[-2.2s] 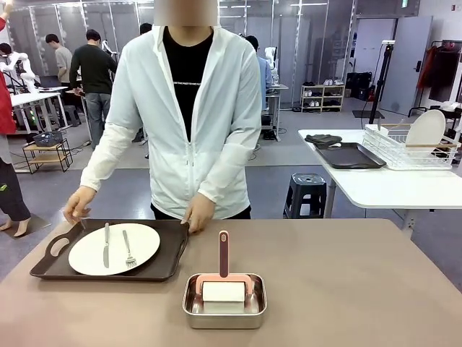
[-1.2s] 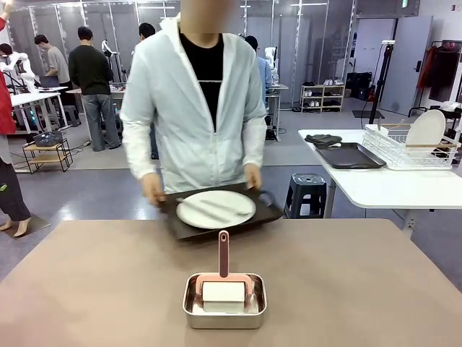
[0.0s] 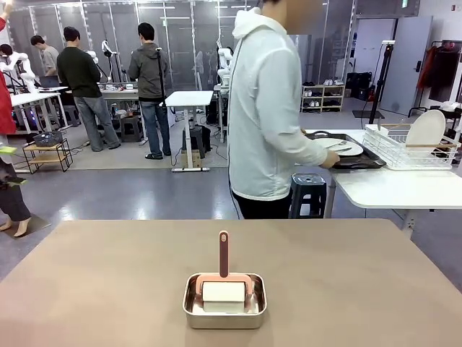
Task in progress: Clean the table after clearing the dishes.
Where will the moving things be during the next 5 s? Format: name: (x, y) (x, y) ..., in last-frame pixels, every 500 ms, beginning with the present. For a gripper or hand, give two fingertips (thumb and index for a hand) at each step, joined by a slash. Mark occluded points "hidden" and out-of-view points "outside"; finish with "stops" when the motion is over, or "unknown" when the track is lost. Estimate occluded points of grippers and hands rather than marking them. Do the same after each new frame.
dark brown serving tray: (339, 149) (347, 151) (349, 154) stops
white plate: (336, 147) (343, 148) (347, 152) stops
silver table knife: (335, 150) (343, 151) (349, 155) (354, 156) (354, 156) (354, 156) (349, 153) (346, 141) (346, 122) (345, 115) (361, 107)
silver fork: (335, 145) (340, 146) (345, 150) stops
dark grey cloth: (323, 140) (323, 140) (323, 140) (323, 140) (323, 140) (323, 140) (328, 128) (339, 121) (350, 119) (349, 117) hidden
hand on the left: (339, 158)/(334, 166) (348, 154)/(342, 163) (348, 156)/(343, 163) (345, 154)/(341, 162) (349, 147)/(344, 154) (357, 153)/(359, 158) (352, 149)/(348, 154) (349, 135)/(343, 142) (345, 119)/(342, 129) (342, 123)/(338, 132) (356, 114)/(355, 122)
hand on the right: (306, 133)/(308, 137) outside outside (321, 130)/(324, 134) outside (318, 138)/(324, 141) (322, 124)/(327, 127) (323, 116)/(328, 119) outside (337, 110)/(345, 111) outside
robot's left gripper: (19, 154)/(28, 180) (101, 155)/(99, 175) (145, 172)/(136, 182) (146, 176)/(138, 186) (155, 181)/(148, 187) (184, 195)/(179, 194) (206, 210)/(203, 207) (210, 229)/(212, 220) (215, 246)/(217, 233) (220, 253)/(222, 238) (225, 258)/(228, 243)

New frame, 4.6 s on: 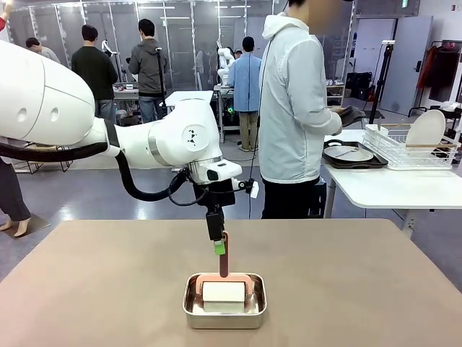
silver table knife: (344, 114) (365, 106) (379, 121) (379, 127) stops
silver fork: (347, 152) (347, 152) (347, 152) (347, 152) (346, 152) (342, 141) (339, 131) hidden hidden (362, 106) (369, 112)
pink lint roller: (224, 276) (224, 276) (224, 276) (224, 276) (224, 273) (214, 239) (195, 209) (173, 208) (157, 211) (154, 228) (151, 246)
dark grey cloth: (348, 116) hidden hidden hidden hidden hidden (335, 132) (336, 131) (335, 130) (327, 127) (320, 125)
hand on the left: (341, 124)/(338, 132) (360, 112)/(359, 119) (378, 112)/(378, 119) (360, 137)/(362, 141) (346, 153)/(346, 155) (343, 138)/(341, 144) (341, 123)/(338, 129) (337, 120)/(334, 127) (335, 116)/(332, 124) (348, 112)/(347, 119) (368, 110)/(368, 117)
robot's left gripper: (222, 254)/(224, 239) (225, 260)/(228, 245) (225, 261)/(227, 253) (227, 258)/(227, 257) (226, 258)/(227, 256) (222, 221)/(221, 219) (168, 183)/(163, 184) (147, 195)/(142, 197) (151, 192)/(146, 193) (141, 215)/(135, 217) (143, 229)/(137, 232)

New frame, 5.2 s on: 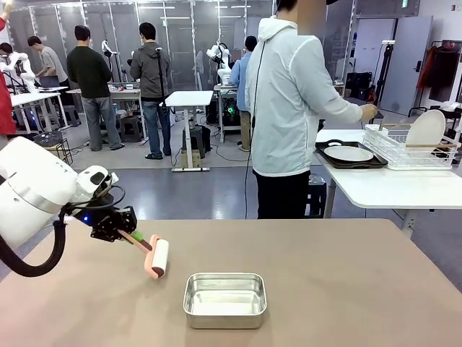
white plate: (349, 153) (349, 153) (349, 153) (347, 149) (334, 127) (335, 126) (344, 129) (374, 122) (403, 114) (415, 123) (418, 131)
silver fork: (374, 116) (375, 128) stops
pink lint roller: (149, 252) (145, 257) (142, 257) (121, 258) (87, 259) (51, 258) (43, 258) (40, 241) (38, 224) (37, 217) (38, 216)
dark grey cloth: (318, 125) (317, 124) (325, 125) (326, 114) (331, 112) (329, 121) (344, 118) (338, 121) (332, 123) hidden hidden
hand on the left: (375, 109)/(375, 116) (372, 123)/(369, 130) (348, 154)/(346, 162) (347, 147)/(340, 153) (334, 123)/(328, 130) (334, 121)/(328, 129) (341, 127)/(336, 134) (374, 115)/(371, 123) (407, 104)/(407, 112) (424, 109)/(423, 120) (422, 124)/(418, 134)
robot's left gripper: (139, 238)/(134, 241) (133, 244)/(128, 247) (130, 244)/(125, 248) (108, 246)/(103, 249) (74, 245)/(68, 248) (41, 243)/(34, 244) (37, 243)/(30, 243) (30, 203)/(22, 202) stops

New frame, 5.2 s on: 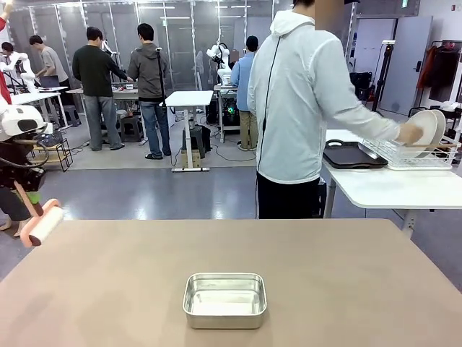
pink lint roller: (38, 216) (126, 208) (187, 213) (207, 236) (216, 259) (214, 270) (216, 271) (218, 273) stops
hand on the left: (422, 130)/(417, 140) (340, 162)/(342, 170) (296, 180)/(301, 186) (308, 176)/(313, 180) (300, 179)/(305, 183) (303, 178)/(308, 181) outside outside (178, 187)/(175, 194) (189, 192)/(186, 199) (198, 205)/(195, 211)
hand on the right: outside outside outside outside outside outside outside (281, 178)/(284, 183) (260, 183)/(264, 188) (251, 188)/(254, 195) (267, 203)/(268, 210)
robot's left gripper: (35, 200)/(27, 199) (117, 173)/(114, 168) (191, 201)/(191, 195) (207, 222)/(209, 216) (218, 246)/(219, 241) (216, 255)/(217, 250) (225, 258)/(226, 253) (229, 257)/(230, 252) (228, 259)/(228, 255) (228, 260)/(226, 243) (227, 253)/(225, 233)

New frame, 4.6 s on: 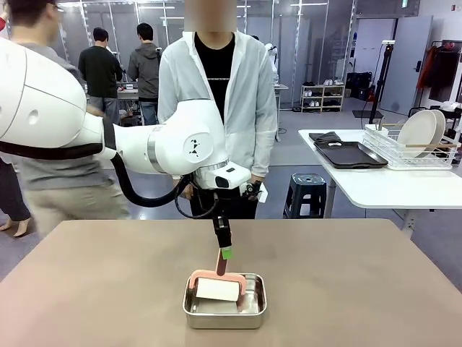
pink lint roller: (219, 275) (219, 275) (219, 282) (219, 290) stops
hand on the left: (191, 194)/(188, 200) (200, 207)/(196, 214) (192, 208)/(189, 216) (185, 209)/(183, 217) (175, 211)/(173, 219) (173, 212)/(169, 220) (175, 213)/(171, 220) stops
hand on the right: (250, 189)/(253, 196) (271, 206)/(272, 213) (264, 209)/(266, 217) (257, 212)/(260, 220) (252, 213)/(255, 220) (248, 213)/(252, 220) (249, 212)/(253, 220) stops
robot's left gripper: (229, 258)/(226, 240) (227, 251)/(224, 232) (226, 248)/(224, 229) (226, 249)/(224, 229) (226, 249)/(224, 229) (214, 215)/(202, 205) (120, 160)/(113, 174) outside outside outside outside

